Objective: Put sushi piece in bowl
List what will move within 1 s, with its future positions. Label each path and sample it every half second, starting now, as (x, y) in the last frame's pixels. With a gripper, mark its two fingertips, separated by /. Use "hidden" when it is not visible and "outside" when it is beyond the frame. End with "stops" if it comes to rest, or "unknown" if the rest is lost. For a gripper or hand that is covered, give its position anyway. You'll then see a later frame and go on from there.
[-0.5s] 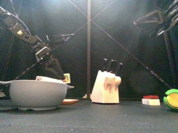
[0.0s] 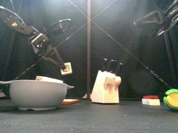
white toy sushi piece: (66, 69) (48, 54) (36, 64)
left gripper: (65, 68)/(64, 69) (46, 51)/(46, 53) (34, 60)/(35, 62)

